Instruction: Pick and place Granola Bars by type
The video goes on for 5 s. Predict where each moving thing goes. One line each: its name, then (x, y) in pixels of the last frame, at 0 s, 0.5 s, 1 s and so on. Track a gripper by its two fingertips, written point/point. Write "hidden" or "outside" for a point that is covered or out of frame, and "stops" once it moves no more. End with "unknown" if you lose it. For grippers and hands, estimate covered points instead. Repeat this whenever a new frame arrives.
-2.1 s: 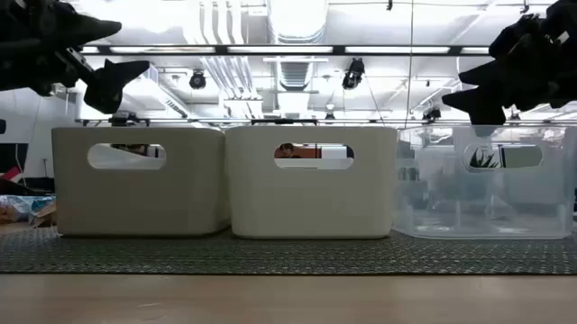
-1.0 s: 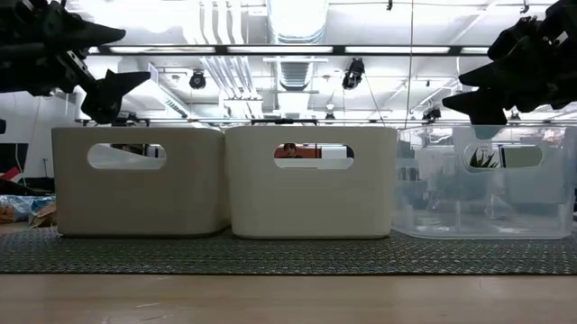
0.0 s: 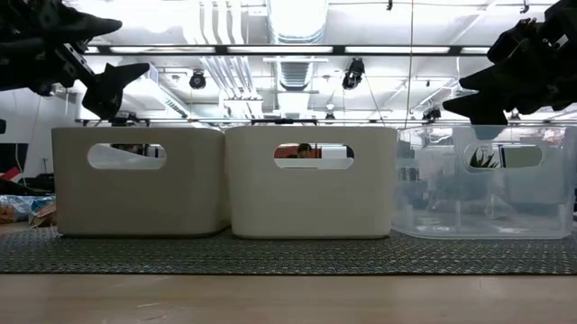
robot's left gripper: (143, 65)/(118, 27) (142, 62)/(118, 18) (142, 63)/(130, 36) (136, 45)/(135, 44) outside outside outside outside outside outside outside
robot's right gripper: (458, 88)/(444, 106) (458, 87)/(444, 106) (450, 69)/(439, 93) (445, 63)/(442, 71) (447, 10)/(447, 10) outside outside outside outside outside outside

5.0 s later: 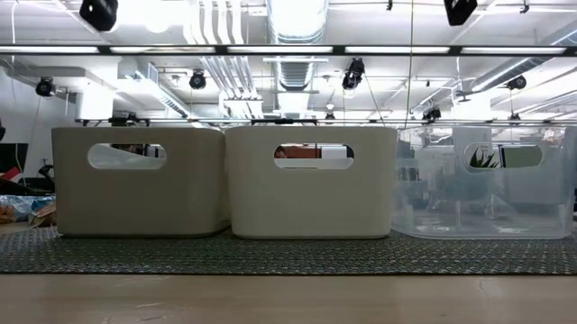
robot's left gripper: outside (127, 19)/(127, 19) (132, 52)/(132, 52) (133, 59)/(133, 59) (134, 65)/(134, 65) (141, 90)/(141, 90) (139, 92)/(139, 92) (142, 90)/(142, 90) (134, 87)/(134, 87) (131, 99)/(131, 98) (138, 84)/(138, 84)

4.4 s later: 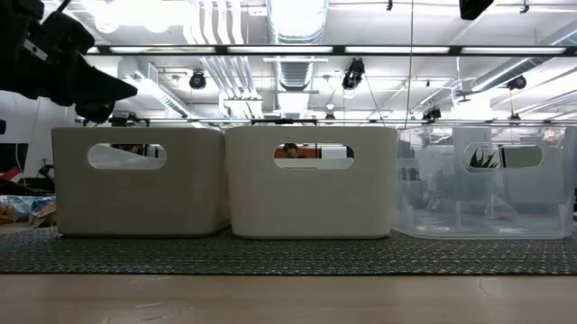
robot's left gripper: (132, 96)/(132, 96) (136, 87)/(136, 87) (139, 80)/(139, 80) stops
robot's right gripper: outside outside outside outside outside outside outside outside outside (385, 5)/(385, 5) (413, 23)/(413, 23)

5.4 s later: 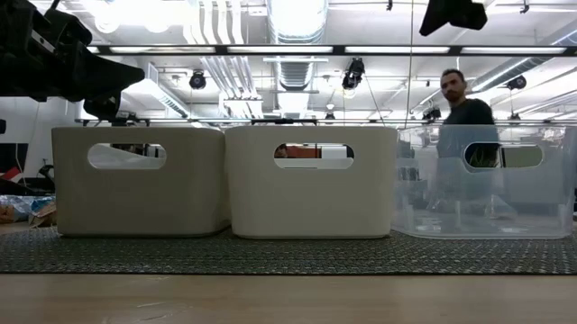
robot's right gripper: (421, 36)/(421, 36) (391, 55)/(391, 55) (387, 73)/(387, 73) (385, 89)/(385, 89) (374, 109)/(374, 109) (362, 107)/(362, 107) (365, 120)/(368, 122) (365, 115)/(369, 118) (367, 119)/(371, 121) (372, 127)/(375, 130) (372, 128)/(375, 131)

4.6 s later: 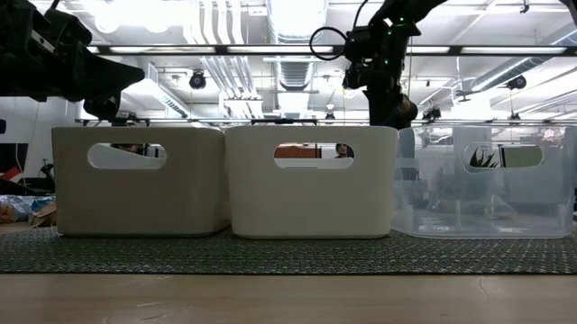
robot's right gripper: (372, 128)/(376, 131) (371, 128)/(375, 130) (368, 128)/(372, 130) (367, 127)/(371, 130) (366, 126)/(369, 129) (364, 125)/(367, 129) (364, 125)/(366, 129) (363, 125)/(365, 128) (364, 128)/(365, 131) (368, 153)/(367, 155) (370, 165)/(370, 166)

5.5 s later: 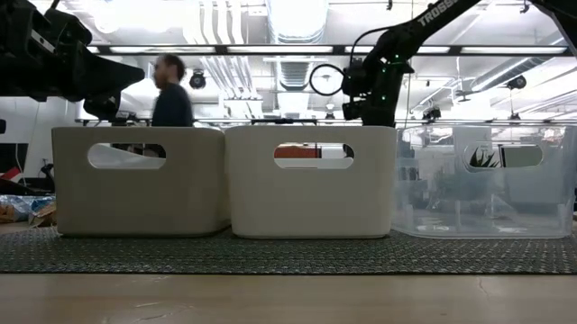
robot's right gripper: (369, 161)/(370, 162) (363, 172)/(363, 172) (356, 184)/(358, 184) (358, 190)/(359, 190) (361, 197)/(362, 197) (367, 206)/(367, 205) (365, 206)/(366, 205) (367, 211)/(367, 209) (368, 211)/(368, 209) stops

